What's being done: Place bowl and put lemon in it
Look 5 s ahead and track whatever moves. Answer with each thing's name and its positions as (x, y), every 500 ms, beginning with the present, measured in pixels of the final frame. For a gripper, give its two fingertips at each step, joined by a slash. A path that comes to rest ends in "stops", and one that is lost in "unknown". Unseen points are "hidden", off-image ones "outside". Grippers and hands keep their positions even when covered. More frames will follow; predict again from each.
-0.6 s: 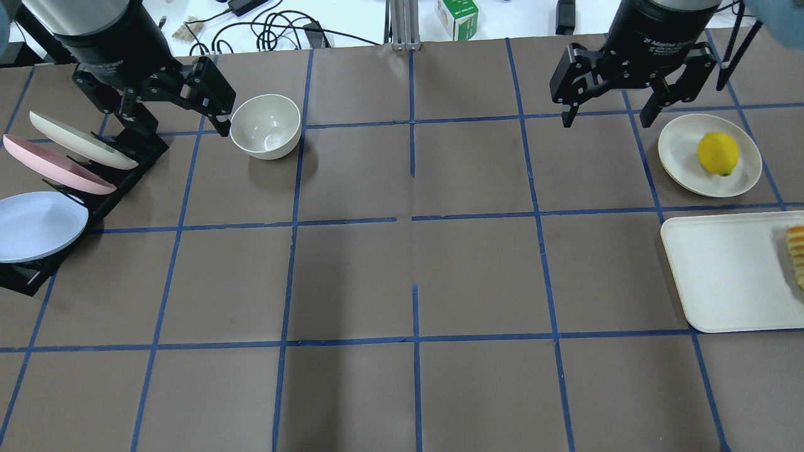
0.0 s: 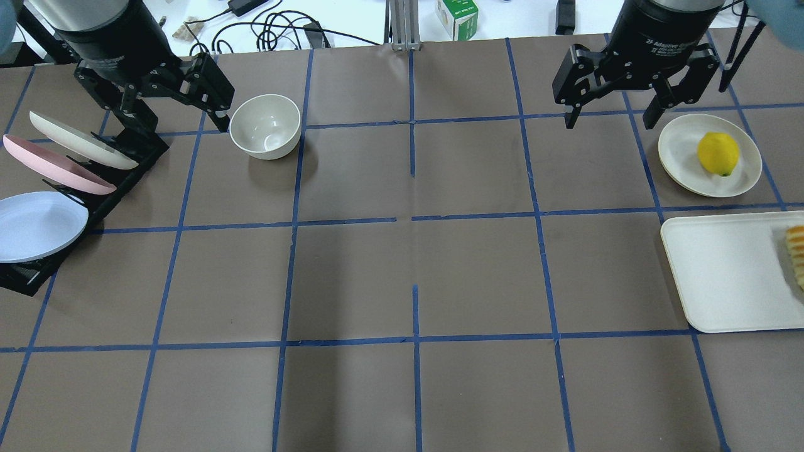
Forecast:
white bowl: (266, 127) (266, 127) (266, 127) (267, 127) (269, 126) (281, 129) (322, 143) (362, 156) (392, 174) (403, 194) (402, 201)
yellow lemon: (719, 153) (719, 153) (719, 153) (719, 153) (719, 153) (719, 154) (721, 156) (723, 158) (730, 154) (718, 138) (648, 128)
robot's left gripper: (159, 126)/(224, 125) (182, 94)/(236, 90) (203, 102)/(247, 99) (215, 121)/(254, 120) (227, 129)/(256, 127) (243, 129)/(243, 129) (261, 124)/(261, 124) (322, 151)/(322, 151) (364, 180)/(364, 180) (371, 204)/(371, 204) (343, 194)/(371, 188)
robot's right gripper: (570, 124)/(643, 125) (581, 122)/(653, 124) (637, 114)/(702, 122) (675, 121)/(733, 127) (702, 129)/(753, 128) (707, 133)/(753, 125) (706, 148)/(748, 139) (702, 155)/(736, 149) (716, 156)/(743, 153) (702, 135)/(735, 135) (628, 117)/(665, 119)

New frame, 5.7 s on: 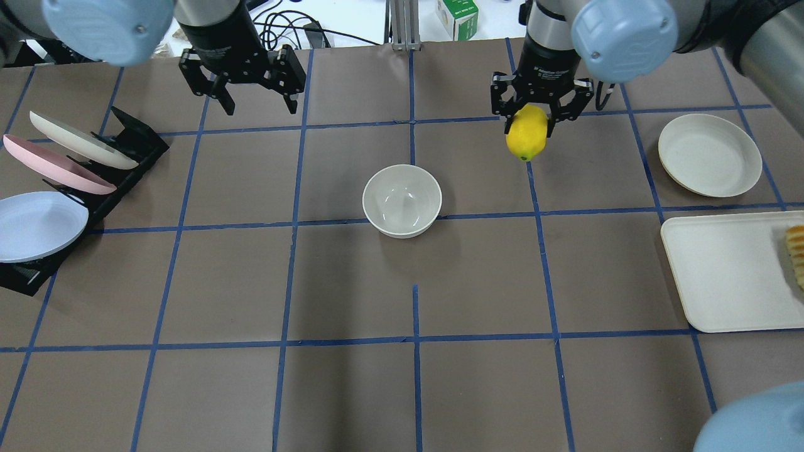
yellow lemon: (528, 132) (455, 153) (412, 182) (409, 196) (408, 207) stops
robot's left gripper: (232, 110)/(289, 109) (166, 115)/(228, 114) (155, 136)/(220, 136) stops
robot's right gripper: (506, 131)/(542, 135) (438, 151)/(471, 155) (396, 181)/(427, 182) (394, 196)/(423, 196) (394, 203)/(423, 203) (391, 207)/(423, 207) (385, 191)/(431, 192) (444, 164)/(497, 166) (540, 137)/(603, 145) (562, 143)/(633, 154) (563, 149)/(633, 158)

